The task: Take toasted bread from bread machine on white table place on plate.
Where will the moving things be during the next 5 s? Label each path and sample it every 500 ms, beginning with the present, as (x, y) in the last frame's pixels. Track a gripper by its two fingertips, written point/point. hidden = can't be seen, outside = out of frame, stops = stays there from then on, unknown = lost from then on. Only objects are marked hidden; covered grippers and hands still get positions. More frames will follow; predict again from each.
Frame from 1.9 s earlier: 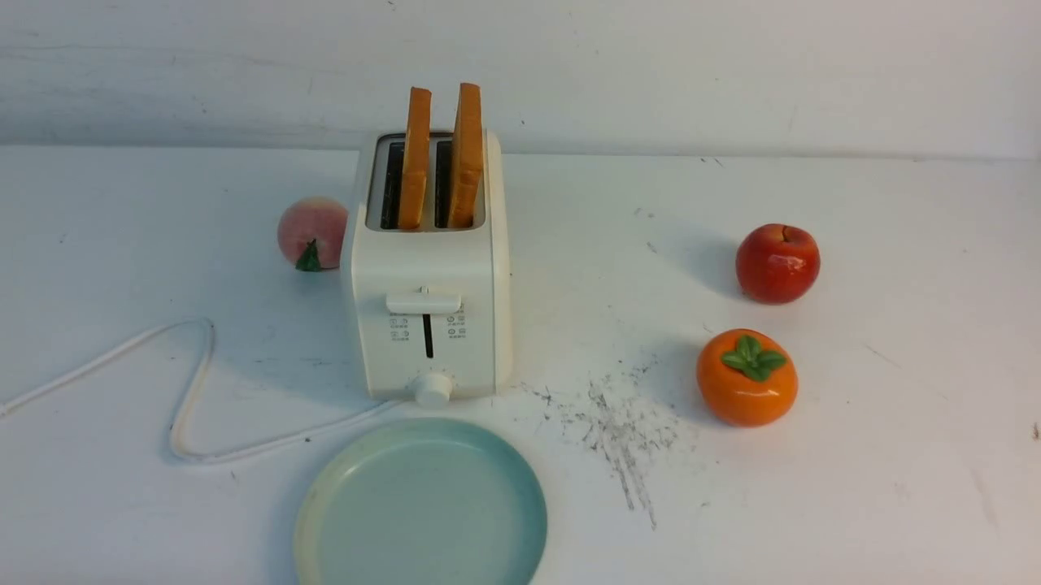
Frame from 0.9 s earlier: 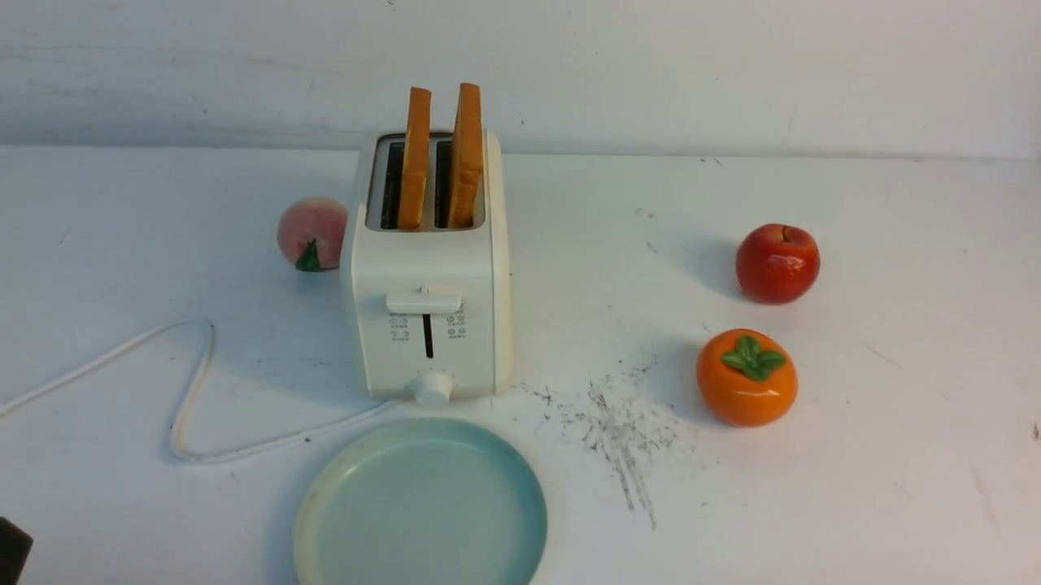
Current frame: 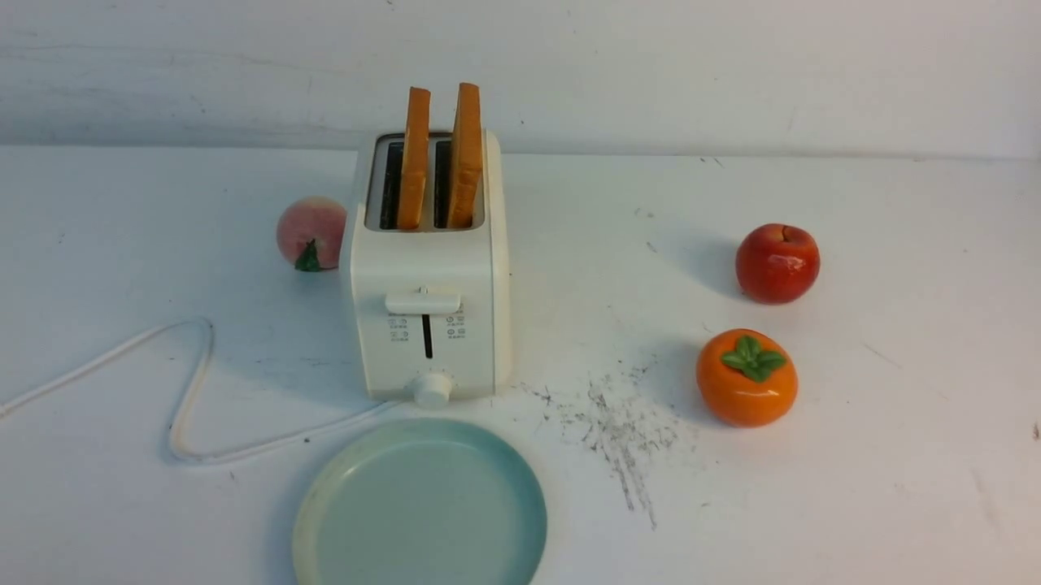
toast slice: (415, 167) (415, 167) (415, 167) (415, 167) (411, 150) (397, 84) (368, 189) (433, 413) (450, 478) (421, 507) (419, 517)
robot's left gripper: outside outside (221, 239)/(221, 239) (380, 134)/(381, 134) (388, 174)/(439, 172) (378, 110)/(391, 111) (287, 141)/(303, 140) (376, 460)/(388, 456) (404, 496)/(424, 490) (324, 518)/(368, 516) (36, 532)/(46, 531)
robot's right gripper: outside outside outside outside outside outside outside outside outside (977, 467)/(982, 467) (883, 177)/(885, 178)

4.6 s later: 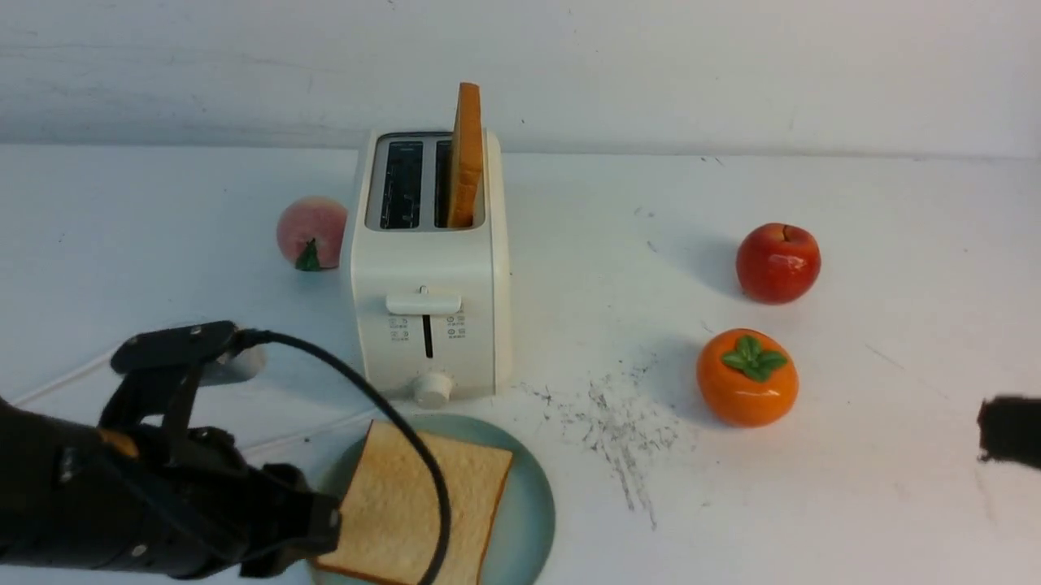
toast slice: (416, 510) (420, 518) (420, 518) (420, 518) (420, 518) (420, 518) (413, 521) (389, 533) stops
toast slice: (465, 164) (465, 164) (465, 164) (465, 164) (480, 93) (517, 236) (415, 478) (407, 485) (427, 488) stops
pale green plate: (429, 517) (429, 517) (429, 517) (429, 517) (429, 517) (429, 517) (423, 518) (398, 522) stops
robot's left gripper: (295, 531)/(337, 530) (14, 522)/(14, 522) outside outside outside outside outside outside outside outside outside
robot's right gripper: (984, 424)/(989, 424) (845, 172)/(849, 173) (533, 166)/(557, 165) (432, 142)/(497, 141) (502, 63)/(518, 62) (532, 203)/(545, 197) (446, 420)/(455, 414) (440, 451)/(461, 441) (502, 380)/(548, 356) (890, 91)/(896, 90) outside

